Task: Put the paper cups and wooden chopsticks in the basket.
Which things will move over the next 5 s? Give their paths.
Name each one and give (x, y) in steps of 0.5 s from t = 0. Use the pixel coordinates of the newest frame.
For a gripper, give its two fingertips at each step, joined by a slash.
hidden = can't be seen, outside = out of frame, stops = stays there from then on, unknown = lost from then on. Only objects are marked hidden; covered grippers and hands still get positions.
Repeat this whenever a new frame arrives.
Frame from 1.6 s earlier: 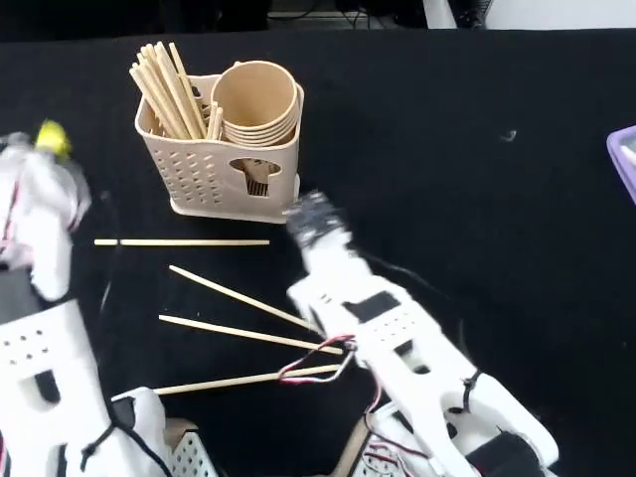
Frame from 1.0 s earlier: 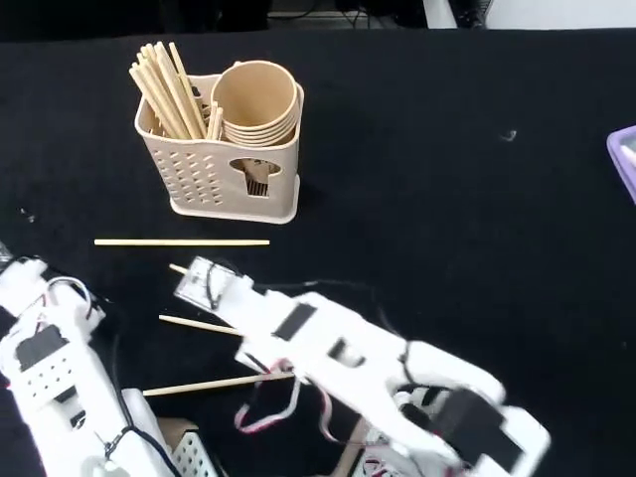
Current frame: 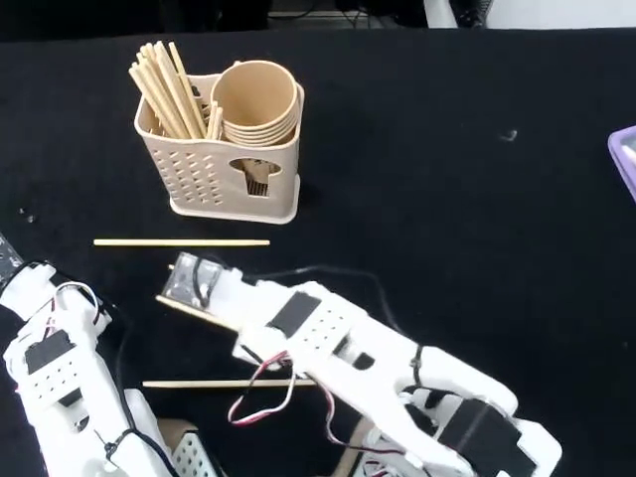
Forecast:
wooden chopstick: (252, 302) (252, 302) (253, 302) (256, 302) (259, 303) (261, 303) (261, 305) (261, 306) (251, 260) (223, 180) (165, 77)
wooden chopstick: (241, 332) (248, 321) (250, 314) (240, 322) hidden hidden hidden (246, 306) (241, 262) (218, 183) (159, 78)
right gripper: (227, 330)/(241, 297) (228, 318)/(240, 293) (227, 307)/(237, 289) (220, 305)/(231, 286) (216, 304)/(229, 283) (213, 303)/(227, 281) (217, 300)/(228, 283) (221, 297)/(228, 284) (214, 248)/(223, 236) (189, 162)/(203, 150) (133, 39)/(155, 28)

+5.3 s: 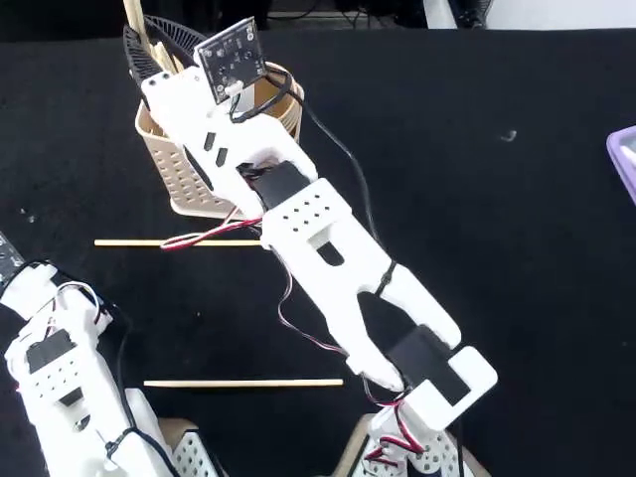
wooden chopstick: (182, 242) (182, 242) (182, 242) (182, 242) (183, 252) (205, 286) (239, 323) (244, 331) (244, 331) (243, 331) (248, 322)
wooden chopstick: (162, 80) (181, 121) (194, 134) stops
wooden chopstick: (157, 81) (177, 120) stops
wooden chopstick: (243, 384) (243, 384) (243, 384) (243, 384) (243, 384) (243, 384) (243, 384) (243, 384) (247, 371) (253, 352) (254, 344)
right gripper: (126, 27)/(145, 17) (152, 57)/(194, 38) (215, 202)/(243, 181) (206, 267)/(228, 237) (206, 270)/(220, 250) (227, 299)/(233, 291) (251, 352)/(258, 333) (247, 388)/(255, 355) (248, 377)/(257, 347) (250, 355)/(258, 332) (255, 337)/(262, 322)

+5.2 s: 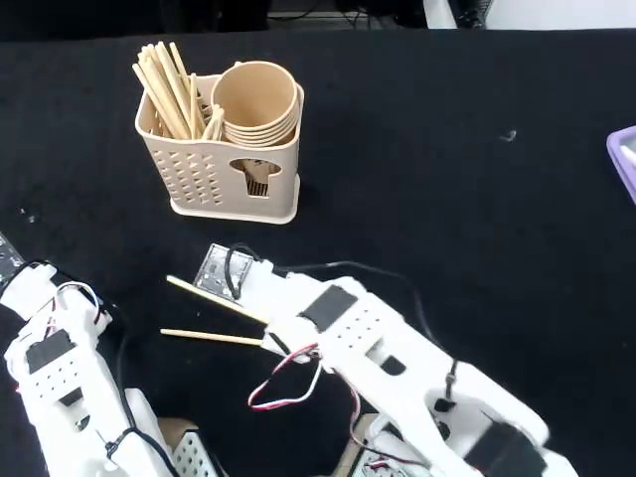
wooden chopstick: (251, 315) (253, 320) (256, 325) (258, 309) (229, 219) (181, 113) (180, 116) (182, 121) stops
wooden chopstick: (254, 342) (254, 337) (253, 333) (254, 313) (223, 223) (174, 116) (175, 118) (176, 122) stops
left gripper: (35, 310)/(47, 303) (35, 310)/(47, 303) (35, 310)/(47, 303) (35, 310)/(47, 303) (35, 310)/(47, 303) (35, 310)/(47, 303) (35, 310)/(47, 303) (34, 312)/(46, 305) (64, 315)/(76, 310) (99, 319)/(113, 315) (126, 323)/(140, 321)
right gripper: (259, 329)/(265, 316) (246, 327)/(252, 314) (232, 325)/(238, 313) (228, 306)/(235, 294) (205, 220)/(218, 206) (161, 104)/(184, 85) (140, 63)/(173, 44) (234, 105)/(263, 93) (350, 203)/(368, 197) (386, 262)/(400, 258) (393, 296)/(407, 293)

